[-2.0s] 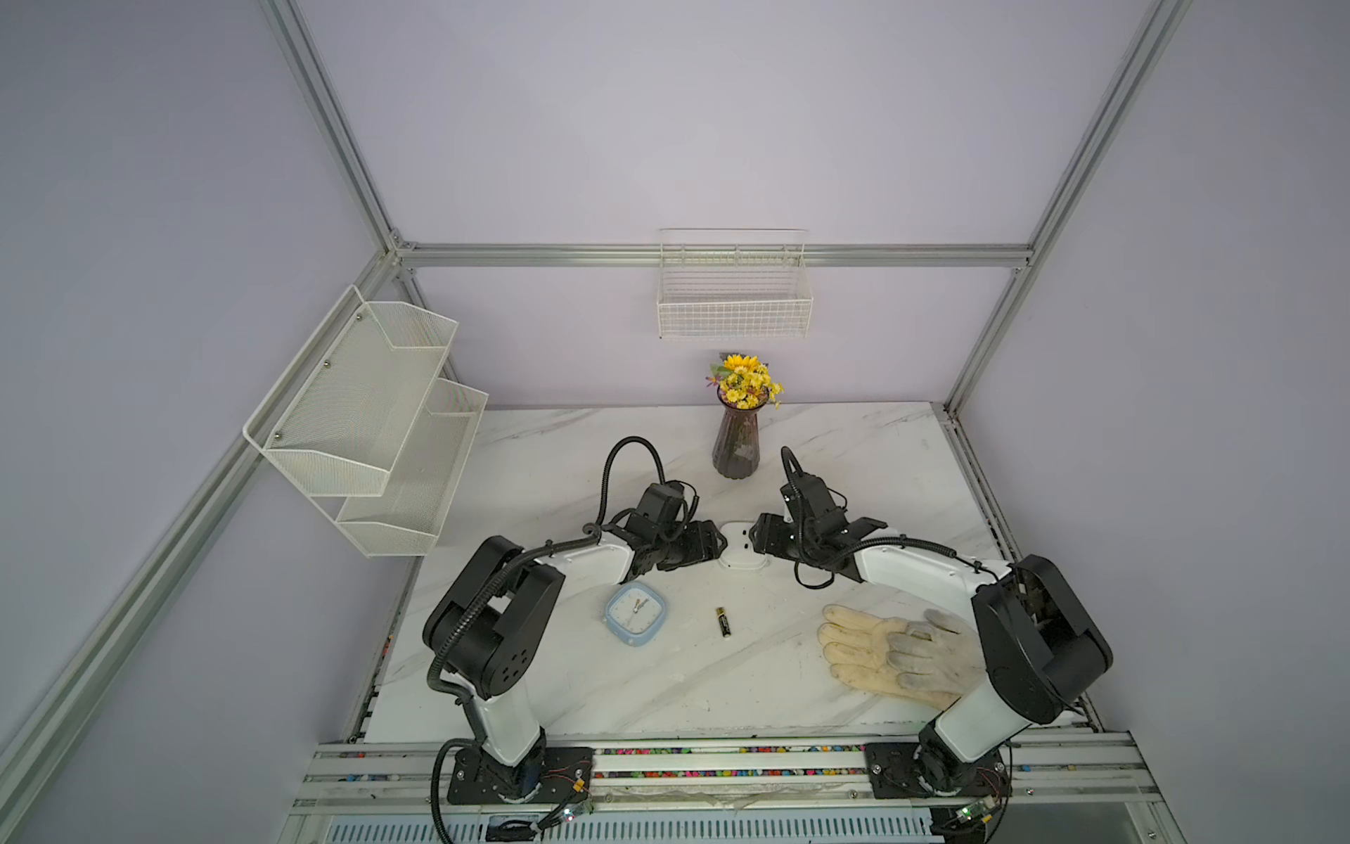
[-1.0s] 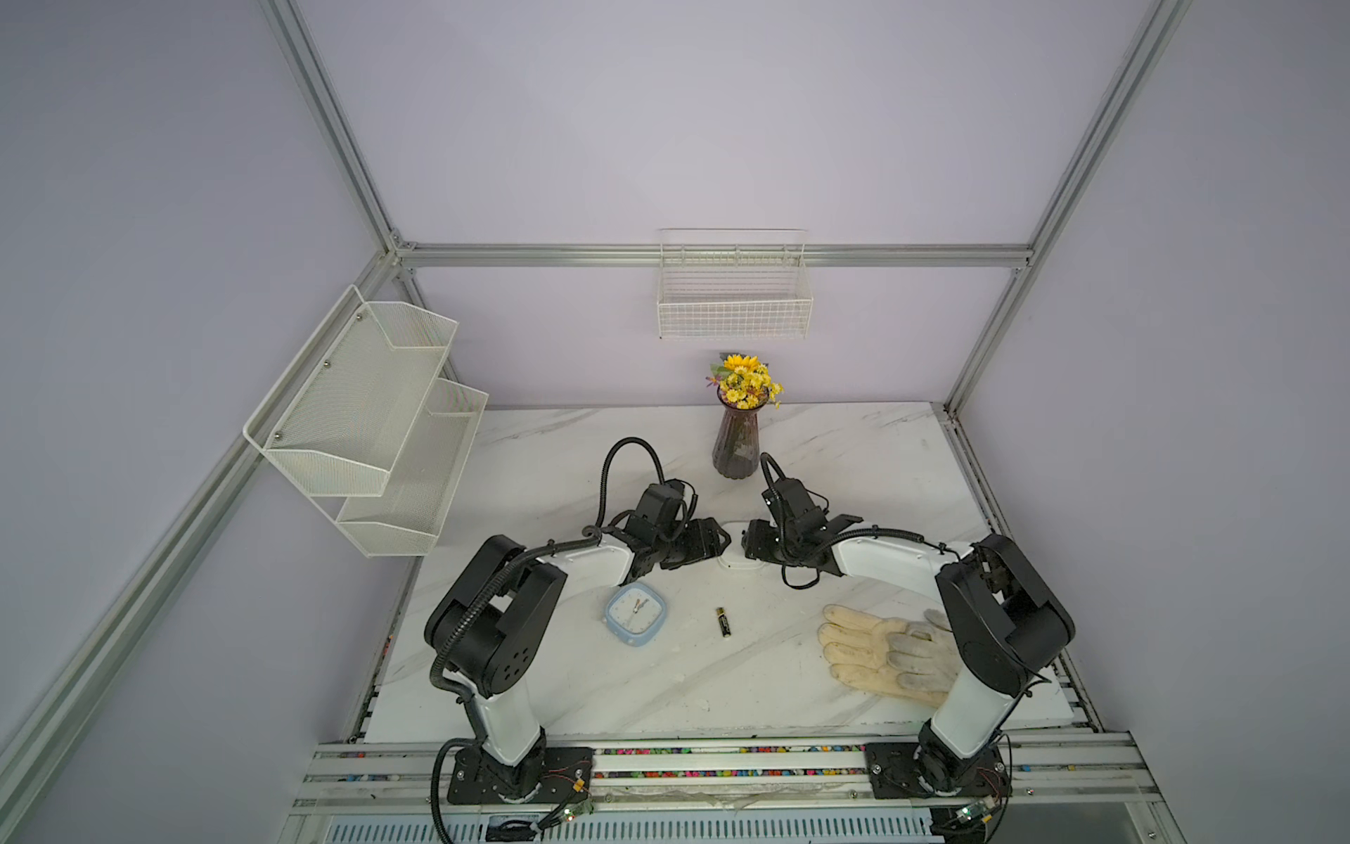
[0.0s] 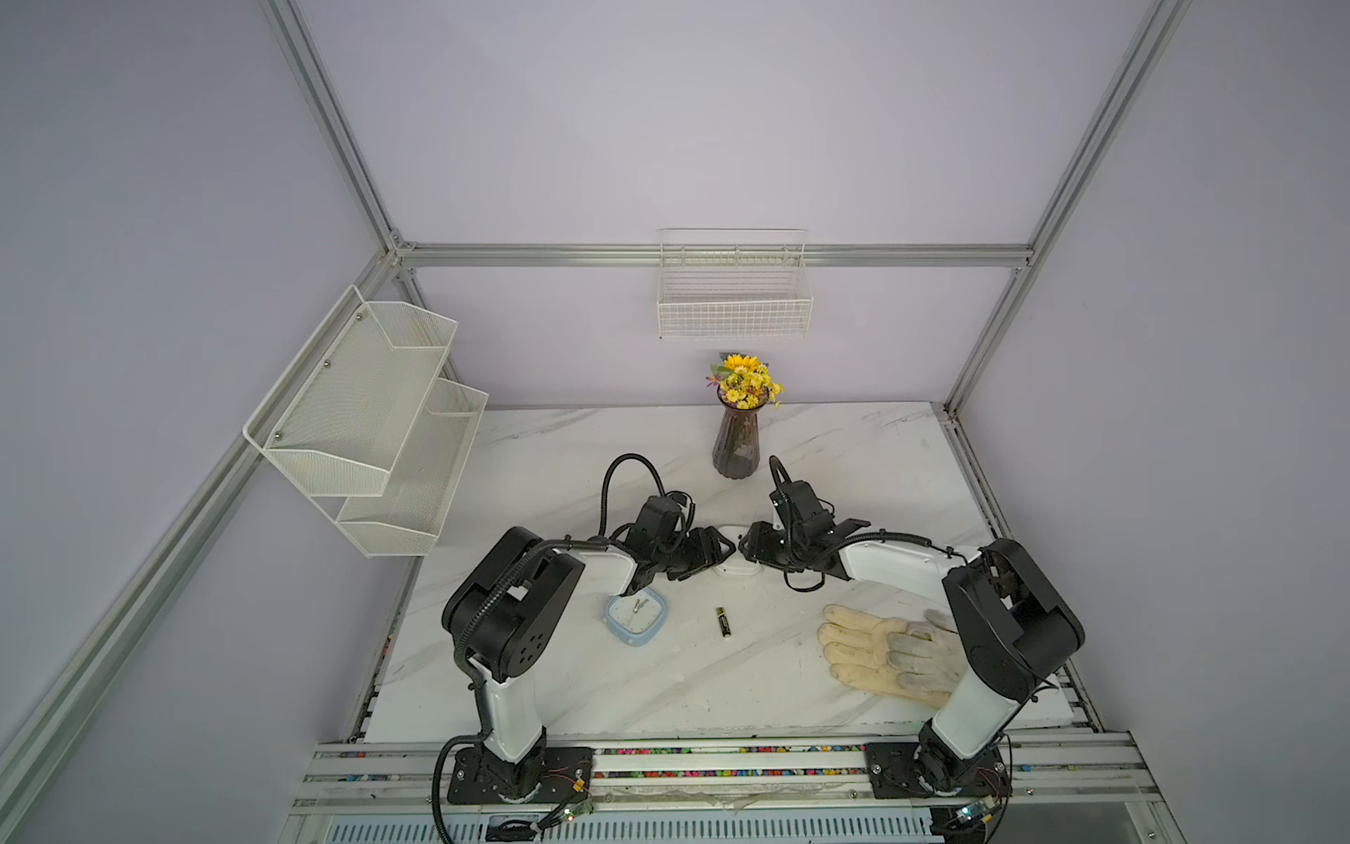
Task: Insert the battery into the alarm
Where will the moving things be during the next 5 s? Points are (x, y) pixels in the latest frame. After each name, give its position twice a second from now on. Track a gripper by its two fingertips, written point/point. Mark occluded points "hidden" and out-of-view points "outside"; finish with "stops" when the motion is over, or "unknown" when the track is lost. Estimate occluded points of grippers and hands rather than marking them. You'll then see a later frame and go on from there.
white alarm clock: (740, 544) (738, 544) (736, 544) (734, 544) (720, 529) hidden hidden hidden hidden hidden (681, 530)
left gripper: (736, 551)/(726, 536) (738, 551)/(725, 536) (734, 548)/(723, 534) (734, 547)/(722, 534) (720, 533)/(711, 515) (704, 532)/(695, 514) (698, 540)/(688, 524) (709, 556)/(695, 543) (719, 568)/(701, 555) (708, 556)/(702, 533) (656, 585)/(646, 555)
right gripper: (740, 553)/(742, 538) (742, 551)/(745, 536) (740, 548)/(745, 534) (740, 547)/(745, 532) (749, 533)/(753, 518) (764, 531)/(766, 514) (779, 533)/(779, 513) (791, 535)/(791, 515) (798, 536)/(798, 513) (794, 538)/(791, 516) (732, 569)/(726, 548)

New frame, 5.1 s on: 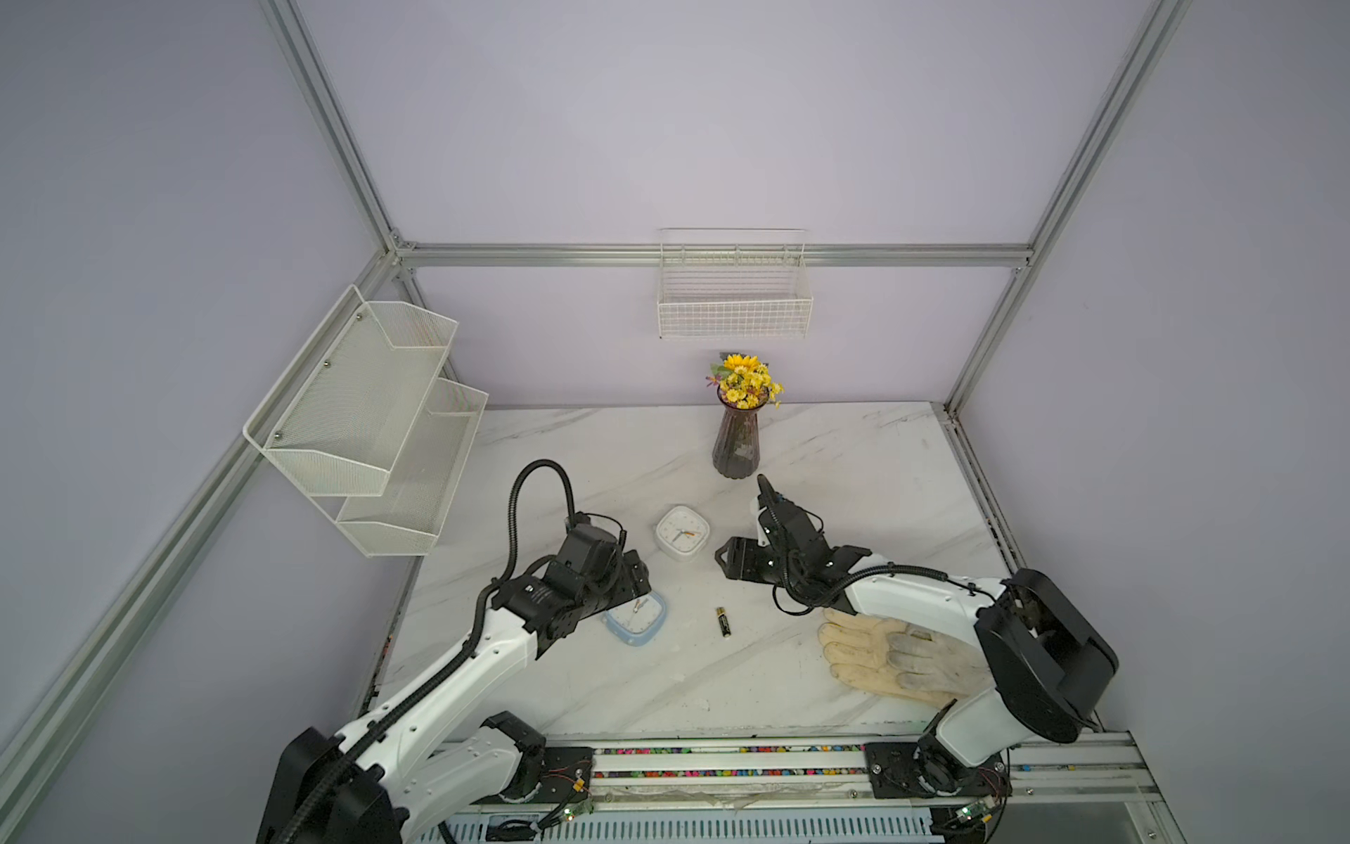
blue alarm clock: (635, 612) (636, 610) (638, 608) (639, 603) (638, 591) (637, 580) hidden (667, 601) (667, 601) (667, 601) (678, 597)
left gripper: (648, 591)/(637, 559) (635, 614)/(621, 585) (640, 614)/(626, 589) (643, 612)/(629, 591) (643, 607)/(633, 585) (647, 606)/(636, 585) (675, 625)/(638, 617) (703, 642)/(671, 624) (697, 631)/(674, 612) (673, 609)/(665, 587) (677, 600)/(673, 578)
right gripper: (721, 574)/(715, 553) (681, 592)/(672, 572) (675, 599)/(666, 580) (671, 606)/(662, 584) (678, 600)/(668, 579) (692, 593)/(682, 571) (753, 583)/(750, 548) (785, 583)/(789, 543) (773, 586)/(774, 549) (744, 598)/(739, 567) (723, 607)/(717, 584)

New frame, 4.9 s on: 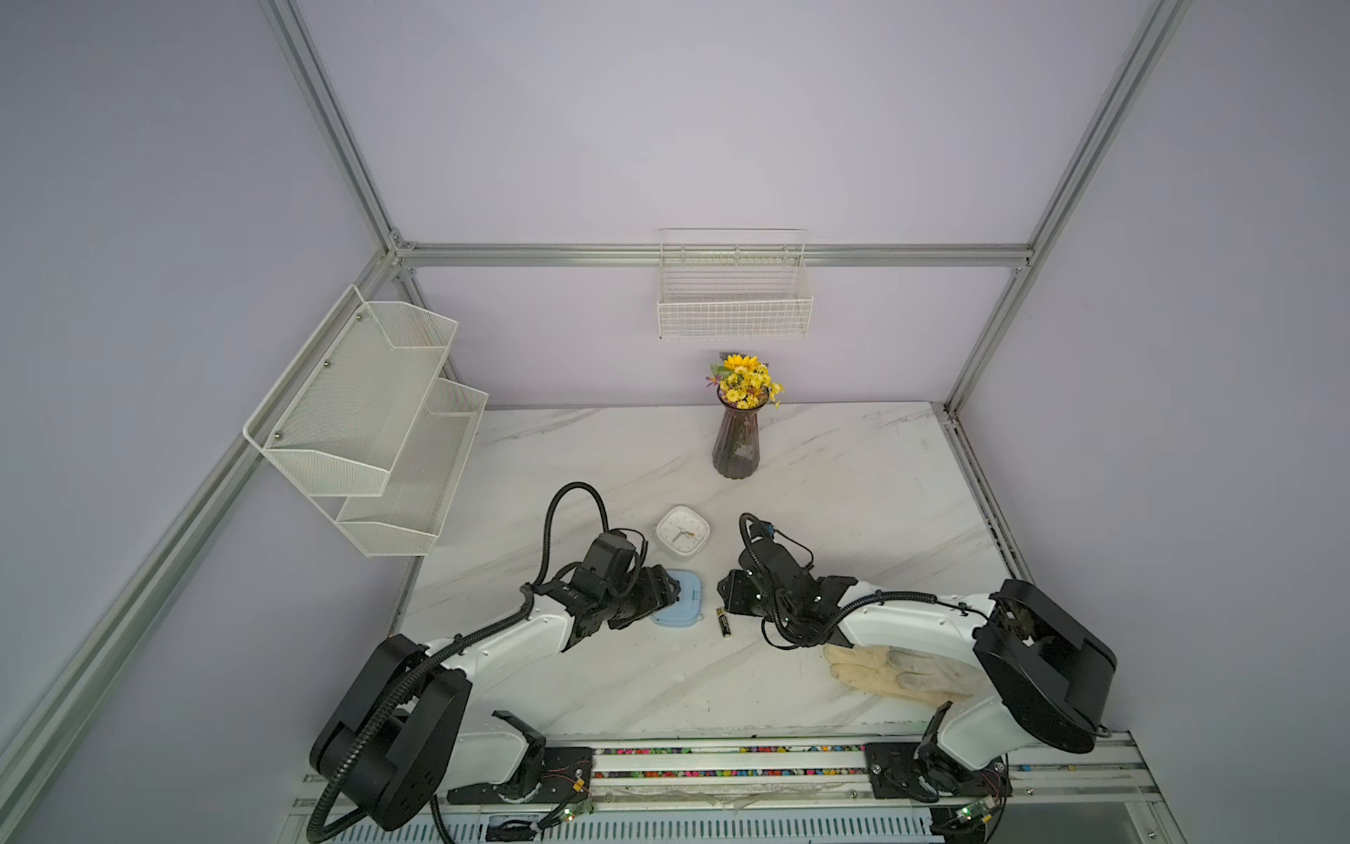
right gripper: (726, 608)/(719, 584) (709, 599)/(702, 580) (698, 597)/(696, 578) (696, 602)/(694, 585) stops

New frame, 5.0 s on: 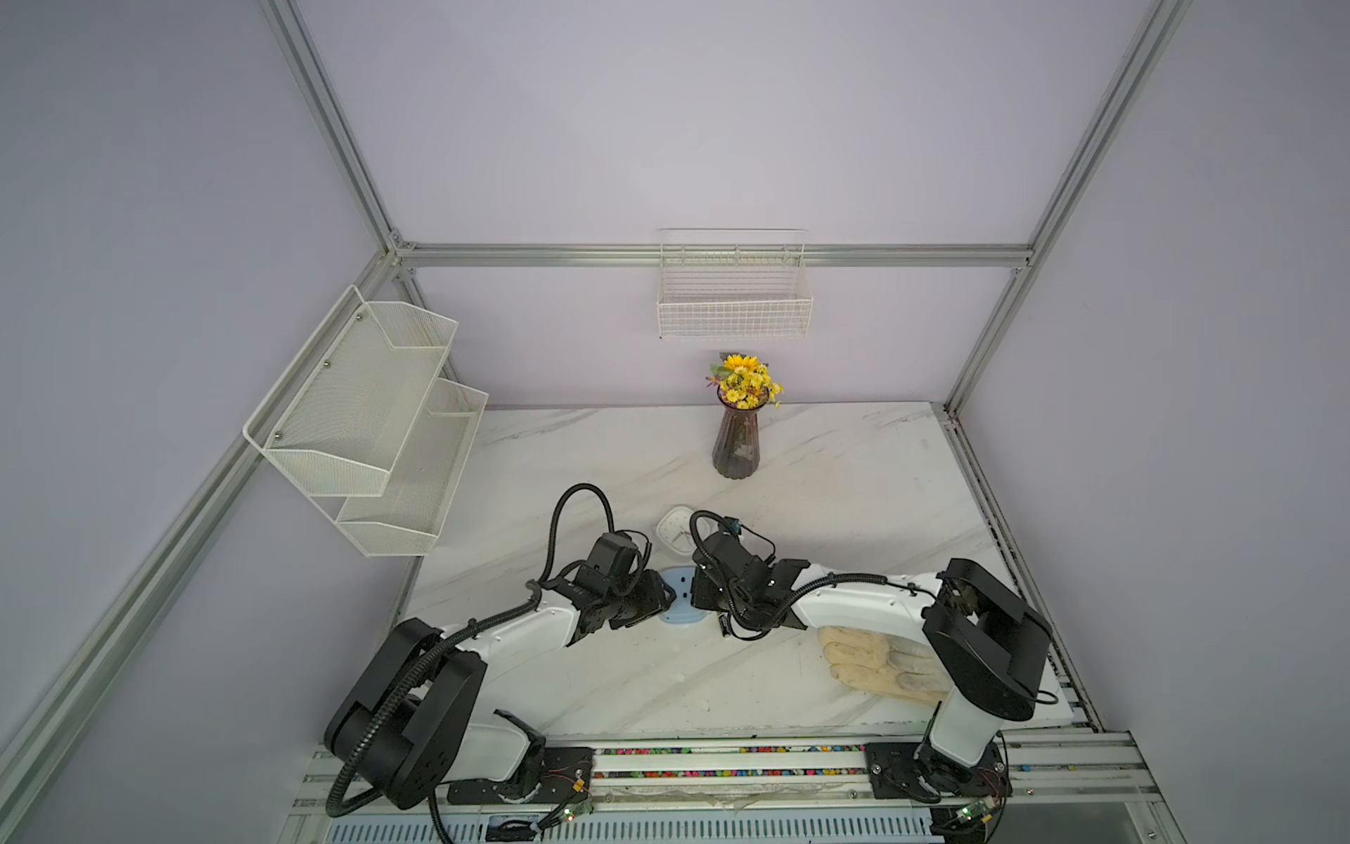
right gripper: (692, 603)/(692, 589) (696, 601)/(692, 584) (688, 597)/(681, 576) (686, 593)/(683, 578) (685, 597)/(683, 581) (684, 601)/(682, 585) (683, 603)/(681, 587) (683, 602)/(681, 588) (688, 599)/(686, 587) (713, 602)/(711, 589) (741, 607)/(739, 592)

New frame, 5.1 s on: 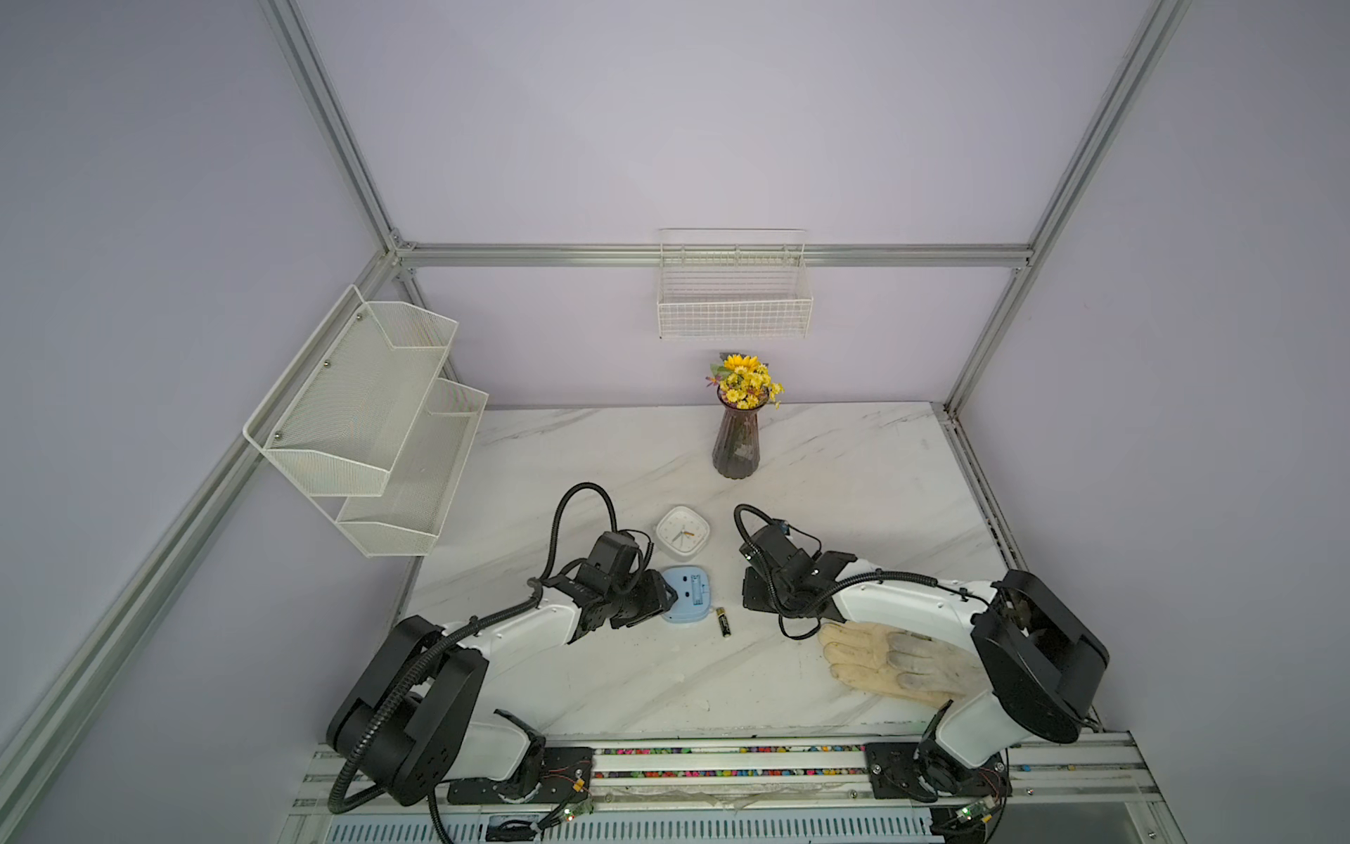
black and gold battery: (723, 620) hidden hidden hidden hidden hidden hidden hidden (699, 591) stops
right gripper: (747, 608)/(745, 593) (726, 626)/(722, 608) (717, 632)/(713, 617) (717, 631)/(713, 618) (695, 602)/(693, 590) stops

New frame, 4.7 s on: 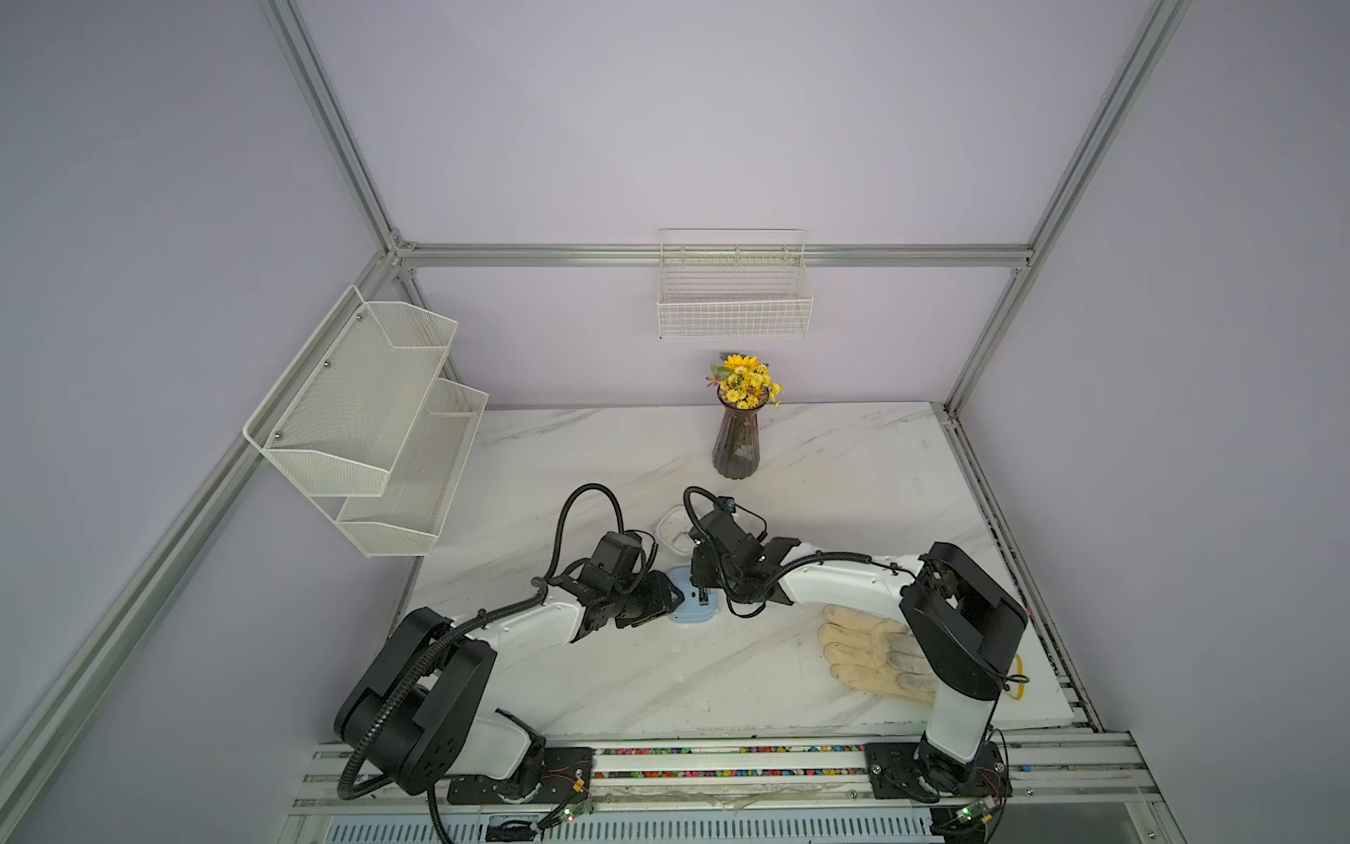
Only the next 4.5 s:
blue alarm clock: (692, 595) (694, 595) (692, 595) (692, 595) (698, 593) (712, 591) (719, 591) (715, 590) (703, 586) (692, 583)
black and gold battery: (702, 593) (705, 593) hidden hidden (711, 591) (724, 589) (732, 589) (726, 589) (712, 589) (697, 589)
left gripper: (681, 603)/(675, 584) (683, 603)/(675, 584) (683, 603)/(675, 584) (686, 602)/(678, 583) (695, 596)/(688, 577) (707, 586)/(702, 567) (711, 595)/(706, 575) (707, 611)/(700, 589) (696, 603)/(687, 580) (685, 595)/(675, 571)
right gripper: (698, 591)/(694, 580) (700, 599)/(696, 587) (702, 608)/(700, 595) (705, 609)/(703, 595) (718, 609)/(715, 594) (740, 592)/(735, 579) (744, 571)/(741, 561) (730, 577)/(728, 564) (722, 585)/(719, 567) (713, 593)/(711, 569)

